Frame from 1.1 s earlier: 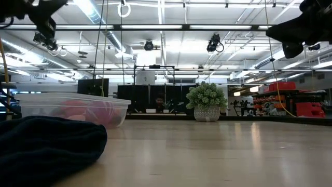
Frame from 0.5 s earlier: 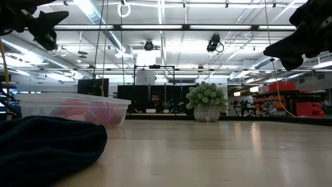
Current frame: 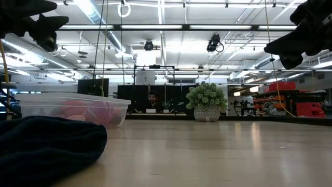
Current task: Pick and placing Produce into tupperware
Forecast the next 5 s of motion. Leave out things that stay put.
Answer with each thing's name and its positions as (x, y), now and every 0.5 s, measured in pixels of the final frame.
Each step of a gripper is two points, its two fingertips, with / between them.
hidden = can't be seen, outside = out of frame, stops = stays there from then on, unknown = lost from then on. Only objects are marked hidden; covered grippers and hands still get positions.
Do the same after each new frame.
robot's left gripper: (66, 18)/(55, 5) (72, 14)/(64, 2) (71, 30)/(64, 19) (71, 32)/(64, 23) stops
robot's right gripper: (266, 46)/(264, 50) (266, 54)/(264, 57) (268, 58)/(265, 61) stops

